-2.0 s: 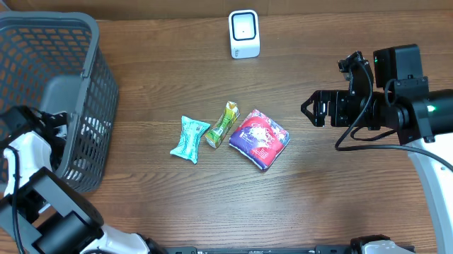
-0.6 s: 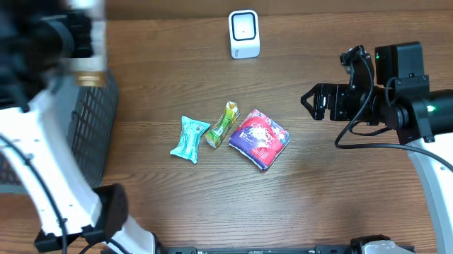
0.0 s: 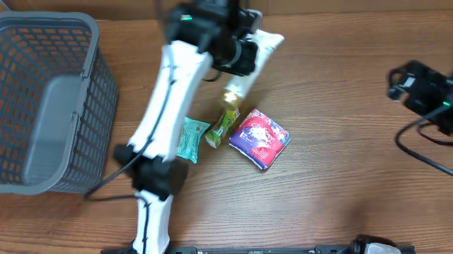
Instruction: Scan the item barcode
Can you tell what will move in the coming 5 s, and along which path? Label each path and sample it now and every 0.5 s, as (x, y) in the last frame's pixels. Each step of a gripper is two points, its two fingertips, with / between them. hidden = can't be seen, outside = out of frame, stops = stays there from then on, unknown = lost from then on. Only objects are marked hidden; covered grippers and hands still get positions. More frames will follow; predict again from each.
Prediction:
white tube with gold cap: (252, 69) (307, 121) (308, 129) (309, 138) (309, 145) stops
left gripper: (258, 59)/(251, 67) (316, 110)/(308, 117) (268, 80)/(261, 87) (220, 51)/(213, 58) (179, 33)/(174, 41) (171, 57)/(171, 65) (183, 45)/(183, 54) stops
right gripper: (390, 92)/(393, 97) (399, 99)/(402, 104) (385, 101)/(389, 107) (372, 104)/(376, 110) (361, 106)/(366, 113) (359, 106)/(365, 113) (356, 111)/(362, 117) (349, 112)/(356, 117) (322, 131)/(329, 135) (306, 140)/(314, 144) (307, 135)/(314, 140)

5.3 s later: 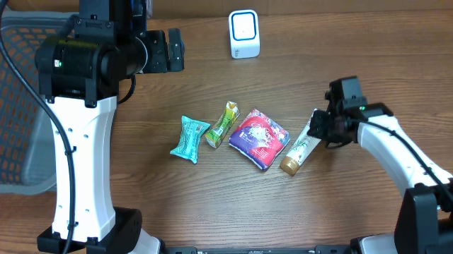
white tube with gold cap: (304, 143) (304, 143) (303, 141) (303, 140) (302, 141) (305, 143) (317, 144) (319, 146) (306, 135) (292, 111) (298, 106)
right gripper: (308, 133)/(314, 137) (298, 128)/(306, 137) (297, 136)/(307, 143) (300, 132)/(308, 140) (294, 138)/(304, 145) (294, 145)/(304, 152) (309, 144)/(317, 148) (315, 143)/(322, 146) (305, 132)/(311, 135) (296, 110)/(299, 113) (303, 104)/(305, 108)

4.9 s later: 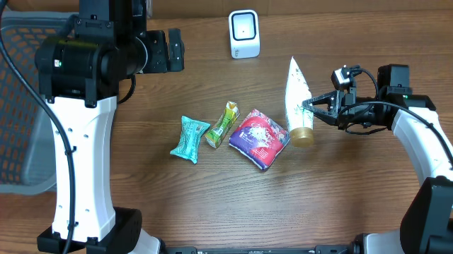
white tube with gold cap: (298, 104) (298, 111) (267, 134) (274, 137) (277, 139) (278, 141) (278, 141) (278, 141) (277, 140) (300, 135) (313, 133)
right gripper: (303, 103)/(305, 107) (302, 109)/(305, 113) (270, 132)/(274, 135) (283, 138)/(288, 141) (287, 133)/(293, 136) (286, 135)/(293, 137) (278, 145)/(285, 148) (277, 145)/(283, 148) (279, 146)/(284, 148) (310, 134)/(313, 137) (315, 129)/(321, 133)

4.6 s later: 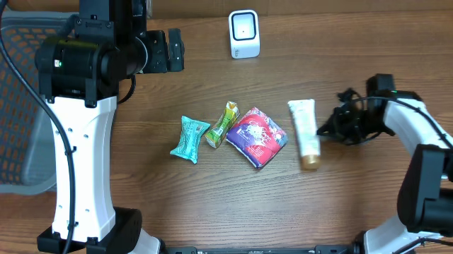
white tube with gold cap: (306, 133) (315, 133) (317, 132) (327, 127) (342, 104) (339, 101) (330, 105) (322, 111) (314, 124) (308, 130) (310, 111)
right gripper: (317, 131)/(321, 135) (315, 128)/(321, 133) (298, 141)/(307, 145) (325, 147)/(334, 152) (346, 108)/(353, 112) (333, 104)/(339, 109) (325, 109)/(331, 114) (317, 116)/(322, 120) (307, 129)/(313, 133) (301, 136)/(306, 139) (304, 120)/(309, 123)

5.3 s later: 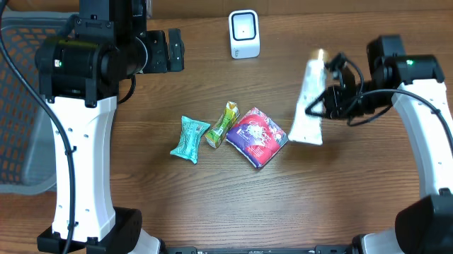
white tube with gold cap: (311, 99) (299, 70) (287, 41) (274, 21) (260, 4) (257, 16) (259, 25) (292, 20) (347, 44) (369, 87) (362, 117)
right gripper: (306, 110)/(311, 114) (294, 78)/(299, 80) (281, 45)/(288, 46) (268, 24)/(275, 25) (255, 6)/(261, 7) (252, 16)/(258, 18) (253, 23)/(259, 26) (284, 22)/(291, 25) (339, 51)/(345, 55) (361, 95)/(366, 99) (353, 117)/(362, 123)

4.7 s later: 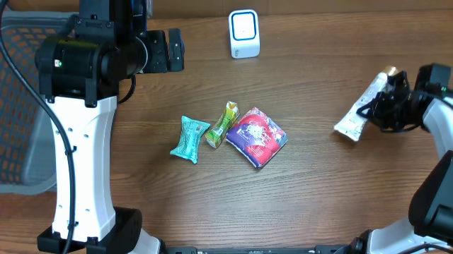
white tube with gold cap: (366, 104) (359, 126) (360, 127) stops
pink and purple packet: (256, 138) (256, 138) (256, 138) (256, 138) (256, 138) (263, 126) (265, 120) (265, 120) (264, 121) stops
right gripper: (357, 111)/(362, 115) (350, 121)/(362, 129) (305, 130)/(316, 136) (260, 139)/(271, 144) (223, 156)/(239, 157) (260, 144)/(270, 149) (267, 117)/(275, 117) (269, 114)/(277, 116) (270, 116)/(278, 118) (272, 118)/(279, 121) (273, 120)/(280, 122)

